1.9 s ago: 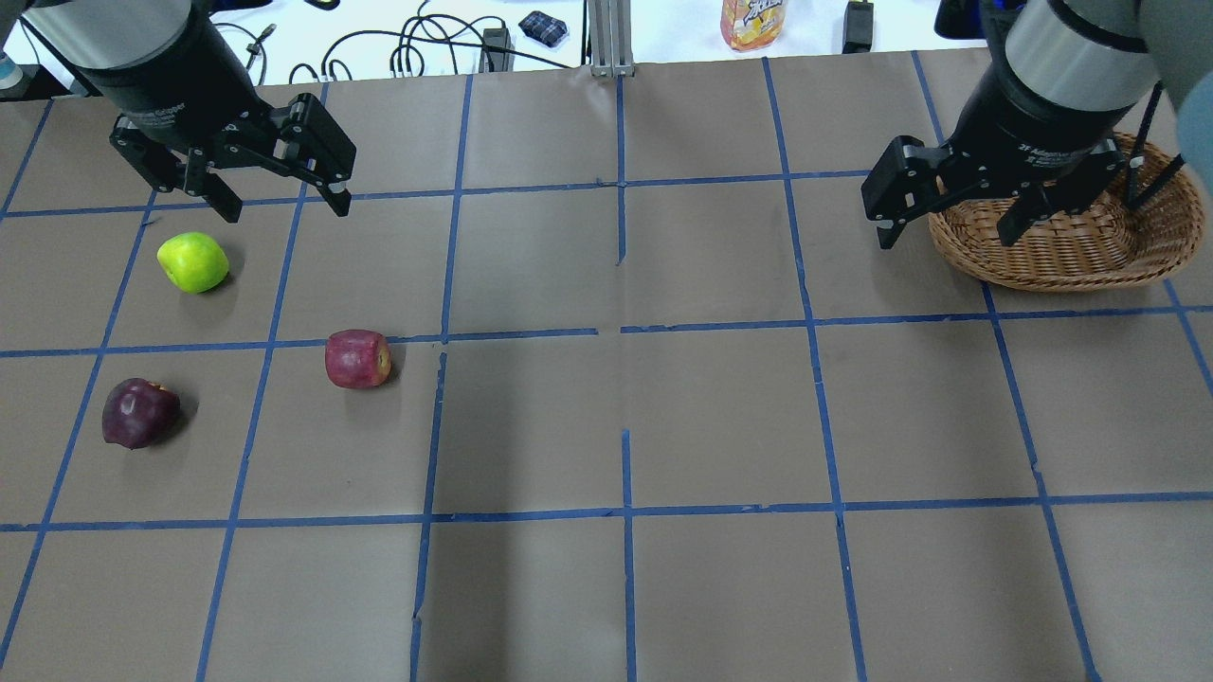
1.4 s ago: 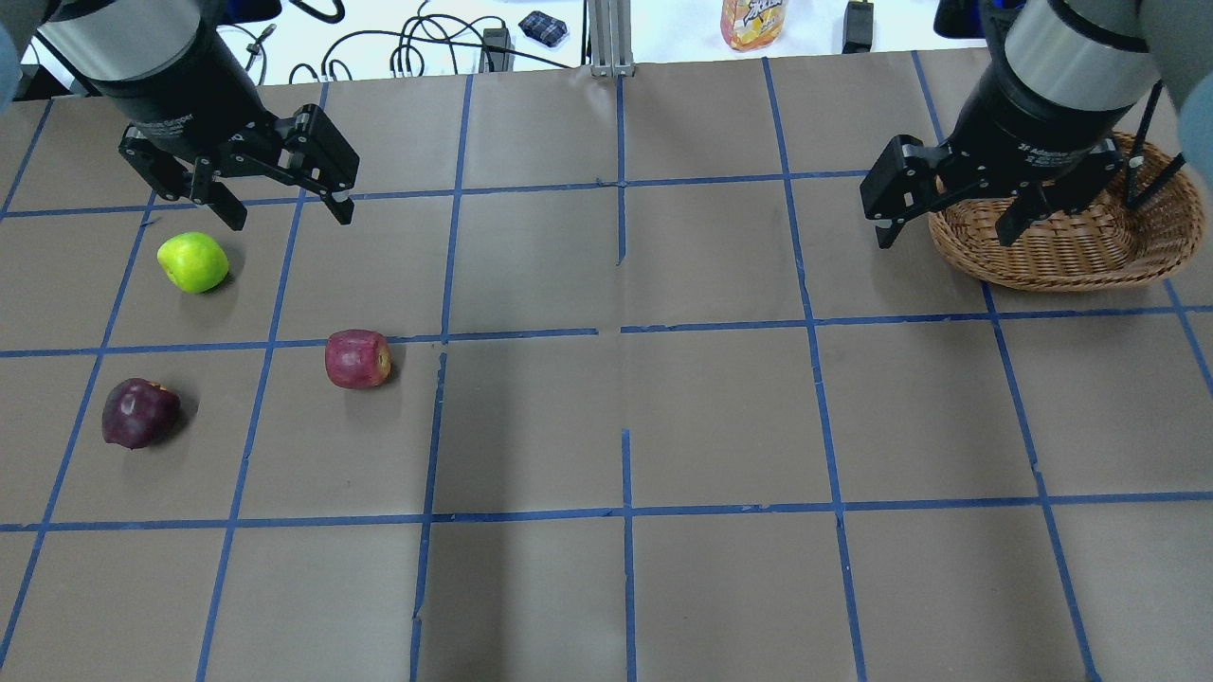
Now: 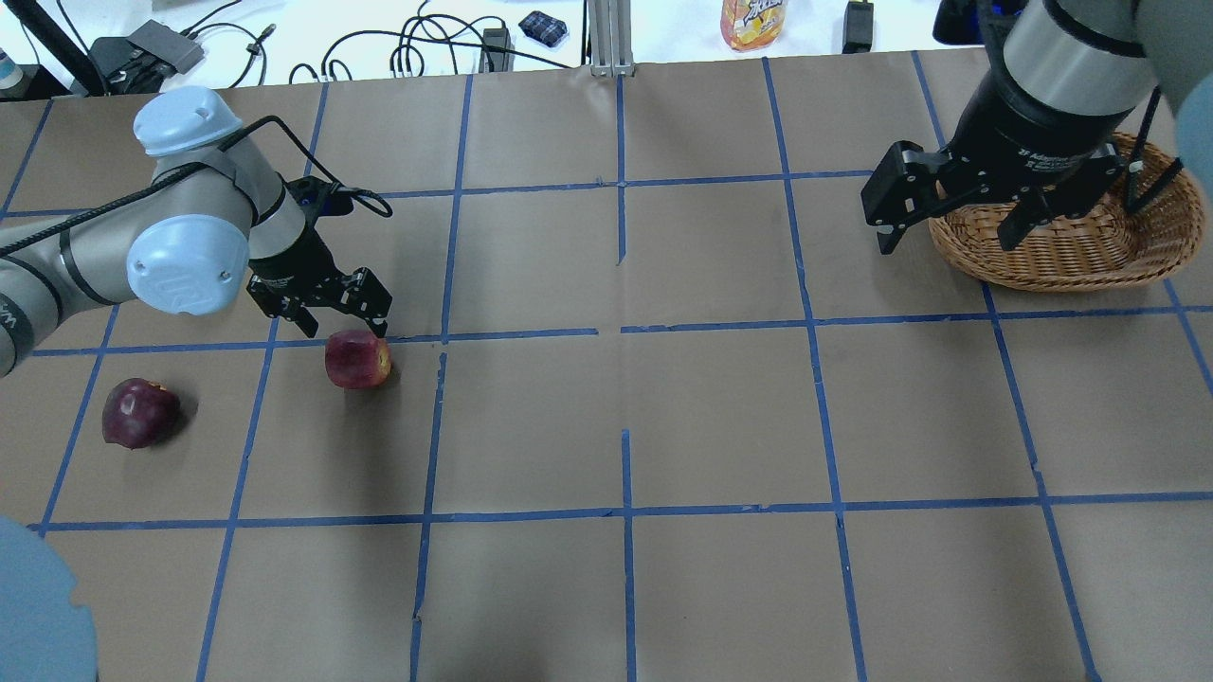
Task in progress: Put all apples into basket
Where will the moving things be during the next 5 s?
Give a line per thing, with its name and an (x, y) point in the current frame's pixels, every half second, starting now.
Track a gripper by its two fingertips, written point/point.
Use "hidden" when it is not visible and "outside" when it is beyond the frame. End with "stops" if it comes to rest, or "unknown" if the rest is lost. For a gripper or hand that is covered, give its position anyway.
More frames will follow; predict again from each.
red apple: (358, 360) (360, 356) (426, 319) (571, 310) (631, 323) stops
robot's left gripper: (318, 332)/(382, 332) (335, 354)/(394, 352) (393, 319)/(440, 311) (574, 302)/(622, 285) (601, 319)/(656, 302) (498, 269)/(567, 254) (212, 265)/(282, 255) (79, 368)/(140, 365) (93, 405)/(148, 407) (118, 415)/(174, 418) (119, 402)/(172, 405)
robot's right gripper: (886, 244)/(996, 242) (886, 245)/(995, 243) (881, 234)/(991, 233) (883, 234)/(993, 232) (880, 235)/(989, 233) (880, 233)/(988, 232) (818, 221)/(910, 226) (681, 257)/(759, 262) (608, 284)/(679, 289) (603, 302)/(670, 306) (599, 314)/(665, 319)

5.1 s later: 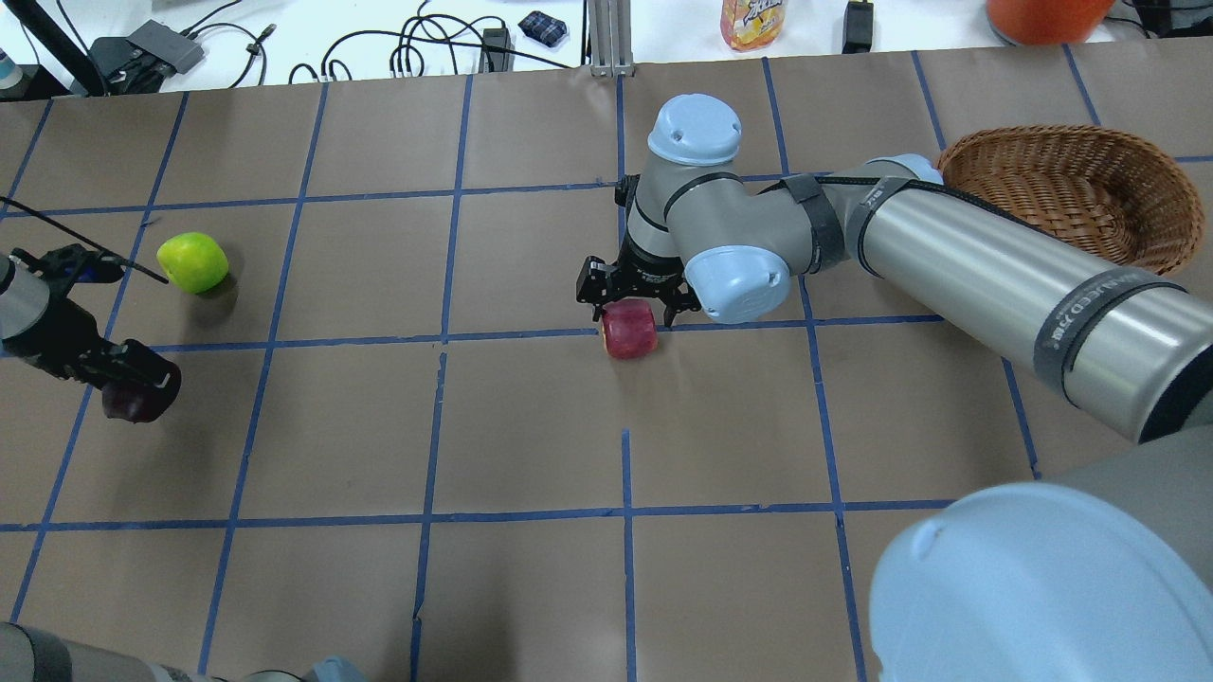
red apple: (629, 328) (637, 320) (696, 292) (844, 248) (992, 204) (1055, 206) (1054, 228) (1052, 244) (1052, 246) (1052, 246) hidden
dark purple apple: (140, 388) (292, 314) (427, 307) (518, 302) (608, 297) (677, 290) (727, 284) stops
green apple: (193, 261) (193, 261) hidden hidden (193, 261) (193, 261) (193, 261) (193, 261) (193, 261) (197, 264) (221, 256)
robot's left gripper: (125, 388)/(178, 391) (275, 298)/(331, 300) (415, 312)/(474, 301) (524, 301)/(581, 284) (575, 305)/(635, 286) (522, 236)/(586, 216) (288, 207)/(355, 204) (127, 215)/(195, 229) (137, 221)/(187, 246) (162, 247)/(207, 267) (173, 257)/(214, 276)
robot's right gripper: (599, 316)/(664, 322) (604, 323)/(653, 328) (654, 268)/(704, 276) (872, 174)/(926, 180) (1004, 165)/(1060, 166) (1023, 202)/(1076, 206) (1028, 212)/(1097, 220) (999, 169)/(1074, 176) (806, 164)/(880, 170) (681, 240)/(750, 244) (686, 263)/(753, 264)

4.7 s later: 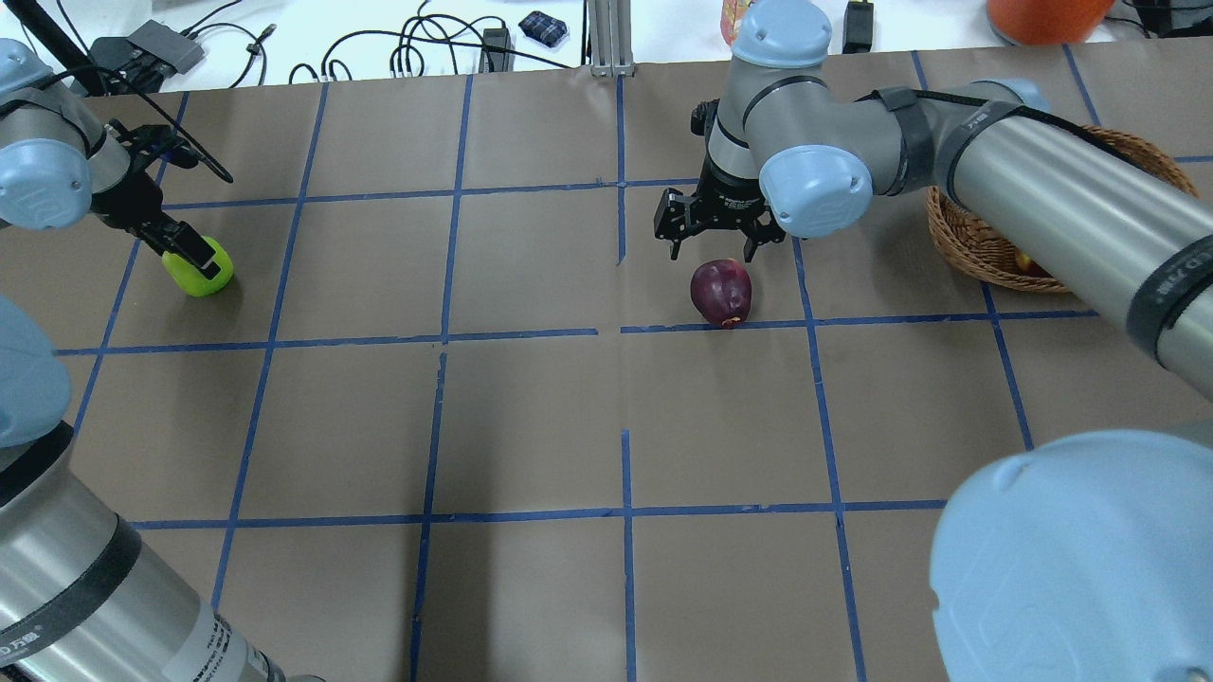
dark purple apple: (720, 292) (724, 292) (728, 292) (800, 248) (953, 170) (1115, 170) (1153, 197) (1133, 220) (1131, 224) (1131, 227) hidden
green apple: (199, 265) (234, 251) (269, 236) (366, 238) (518, 254) (610, 272) (634, 282) stops
robot's left gripper: (168, 253)/(212, 273) (173, 255)/(213, 273) (206, 228)/(253, 239) (325, 241)/(376, 234) (493, 258)/(550, 244) (584, 280)/(643, 269) (560, 221)/(630, 214) (333, 165)/(418, 165) (229, 198)/(321, 201) (247, 212)/(339, 213) (268, 207)/(359, 210)
robot's right gripper: (677, 253)/(745, 256) (689, 272)/(756, 272) (691, 296)/(754, 297) (715, 264)/(774, 266) (913, 164)/(981, 170) (1112, 168)/(1181, 163) (1124, 199)/(1188, 193) (1120, 204)/(1189, 198) (1071, 161)/(1148, 155) (834, 144)/(908, 157) (674, 182)/(739, 203)

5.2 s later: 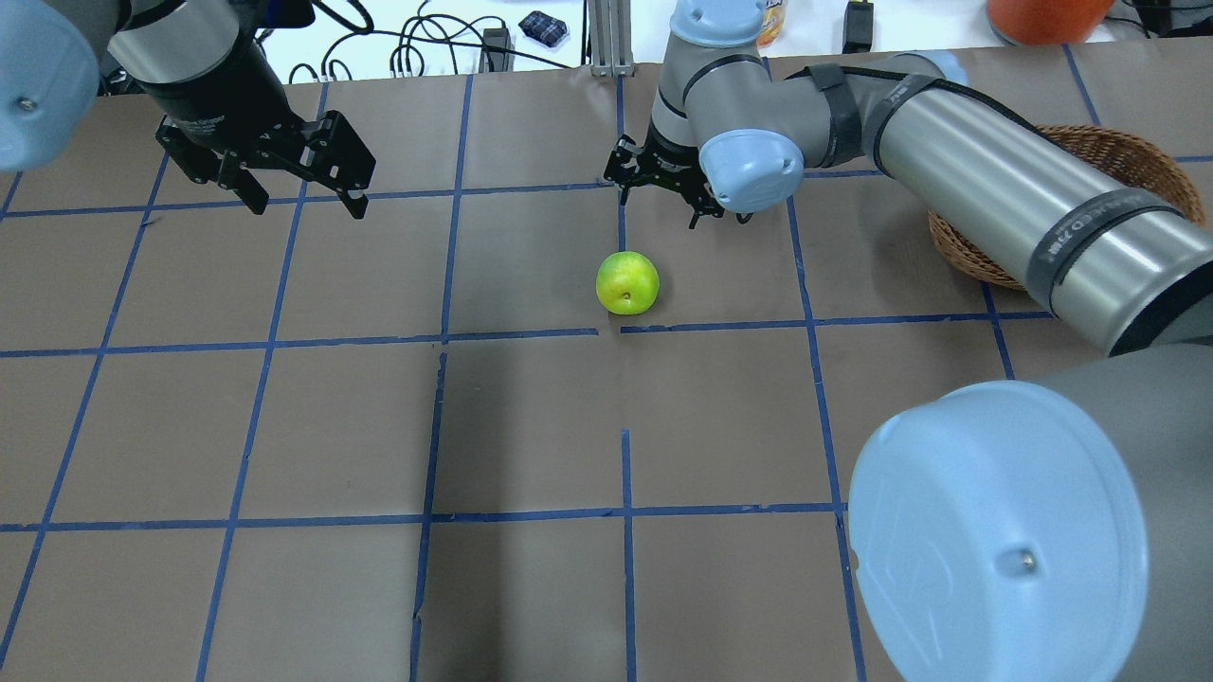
green apple: (627, 282) (627, 282) (628, 282) (631, 277) (771, 182) (959, 158) (1017, 185) (1000, 205) (996, 217) (996, 227) (995, 233)
robot's right gripper: (630, 201)/(692, 223) (597, 248)/(660, 268) (599, 270)/(661, 289) (605, 266)/(660, 280) (723, 173)/(785, 187) (948, 141)/(1017, 145) (990, 177)/(1056, 180) (982, 189)/(1050, 191) (985, 154)/(1067, 155) (909, 150)/(1004, 156) (879, 218)/(985, 224)

